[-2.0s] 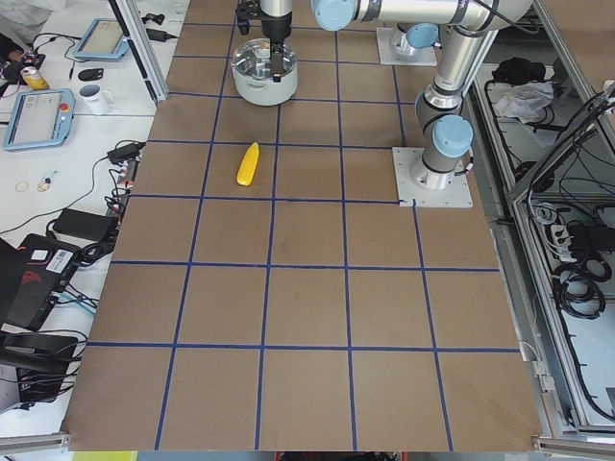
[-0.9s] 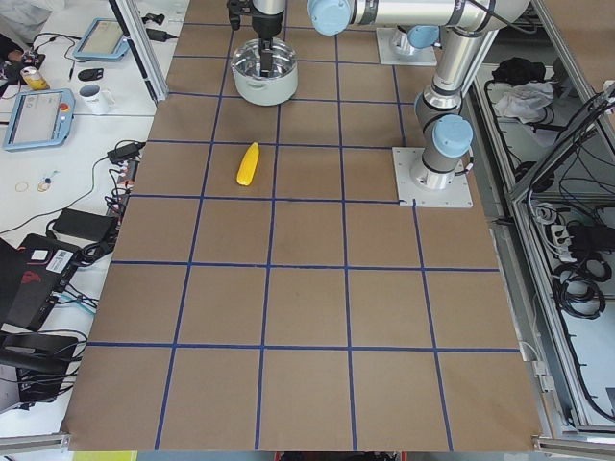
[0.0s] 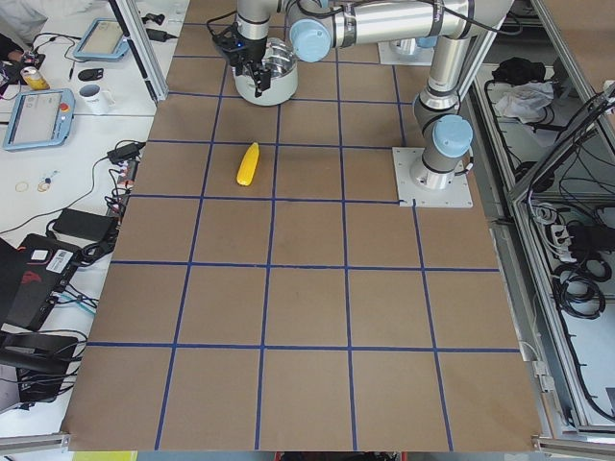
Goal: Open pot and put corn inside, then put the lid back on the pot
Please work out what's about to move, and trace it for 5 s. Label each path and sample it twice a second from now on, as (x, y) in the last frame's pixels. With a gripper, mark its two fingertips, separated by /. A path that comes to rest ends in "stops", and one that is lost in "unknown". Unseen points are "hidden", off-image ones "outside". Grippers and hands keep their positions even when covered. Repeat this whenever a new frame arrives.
yellow corn cob: (248, 164) (248, 164) (248, 164) (248, 164) (248, 164) (248, 164) (248, 164) (248, 163) (247, 161) (247, 159) (247, 131)
glass pot lid: (264, 58) (264, 58) (265, 55) (268, 45) (270, 34) (272, 28) hidden hidden hidden hidden hidden
robot's left gripper: (259, 99)/(239, 81) (261, 120)/(238, 108) (262, 135)/(238, 129) (264, 154)/(241, 151) (257, 165)/(232, 163) (257, 165)/(233, 165) (259, 168)/(235, 169) (260, 170)/(236, 171) (259, 171)/(238, 173) (253, 170)/(243, 171) (248, 143)/(239, 143)
robot's right gripper: (253, 36)/(262, 25) (250, 50)/(261, 39) (254, 55)/(263, 45) (256, 54)/(262, 48) (260, 41)/(265, 35) (269, 10)/(270, 4) outside outside stops

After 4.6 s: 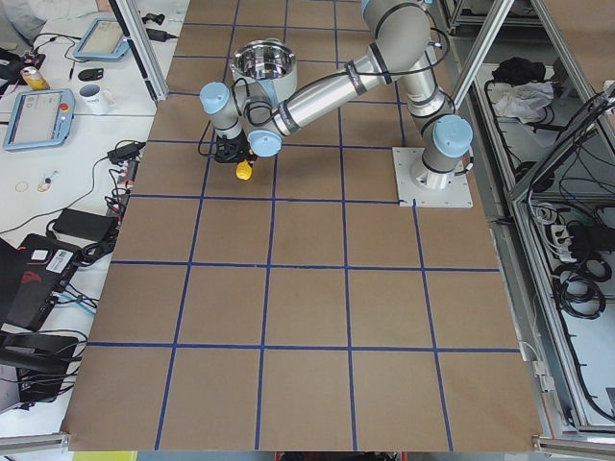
yellow corn cob: (247, 158) (247, 120) (247, 81) (252, 63) (259, 52) (261, 60) (262, 65) stops
robot's left gripper: (251, 166)/(242, 167) (248, 130)/(238, 129) (251, 89)/(242, 87) (256, 60)/(248, 56) (262, 57)/(254, 54) (266, 66)/(258, 63) (266, 68)/(255, 64) (270, 58)/(248, 47) (266, 52)/(251, 34) (254, 62)/(247, 41) (248, 85)/(247, 66)
robot's right gripper: outside outside outside outside outside outside outside outside outside outside (257, 22)/(259, 18)

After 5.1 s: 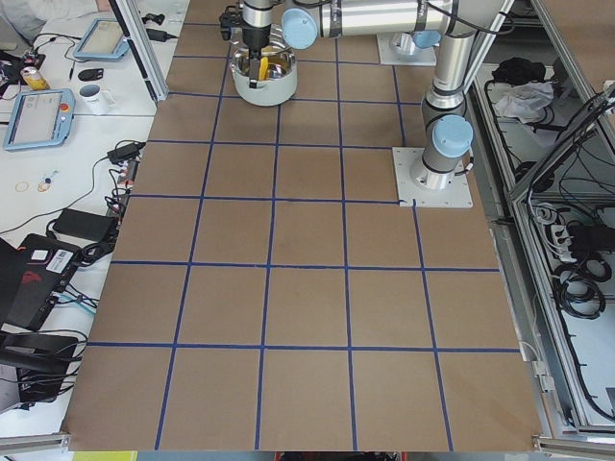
glass pot lid: (264, 40) (264, 49) (263, 58) stops
robot's left gripper: (252, 87)/(252, 70) (267, 78)/(267, 61) (271, 75)/(271, 57) (273, 76)/(273, 56) (274, 76)/(274, 56) (278, 78)/(278, 58) stops
robot's right gripper: (255, 30)/(258, 25) (252, 46)/(255, 41) (255, 49)/(258, 44) (256, 49)/(260, 44) (257, 49)/(261, 44) (255, 48)/(261, 41) (260, 25)/(265, 16) outside outside stops

